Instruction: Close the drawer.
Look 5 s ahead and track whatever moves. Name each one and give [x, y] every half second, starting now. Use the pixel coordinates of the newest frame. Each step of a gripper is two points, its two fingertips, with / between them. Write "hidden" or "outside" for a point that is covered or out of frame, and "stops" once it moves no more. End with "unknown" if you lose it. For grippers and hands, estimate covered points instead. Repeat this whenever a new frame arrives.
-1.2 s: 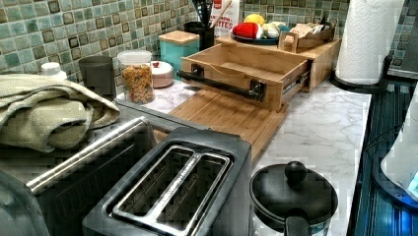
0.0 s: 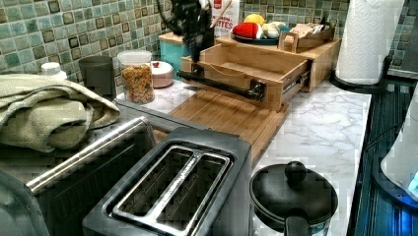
wooden drawer with black handle: [244, 73] [244, 73] [244, 73] [244, 73] [244, 73] [245, 72] [248, 70] [256, 66] [266, 59] [272, 55] [272, 55]
black robot gripper: [194, 61]/[197, 62] [190, 79]/[193, 80] [187, 84]/[190, 85] [184, 88]/[188, 88] [199, 95]/[202, 96] [209, 98]/[213, 98] [213, 96]/[217, 96] [221, 88]/[225, 89] [234, 80]/[238, 80] [243, 76]/[247, 76] [243, 76]/[247, 76]

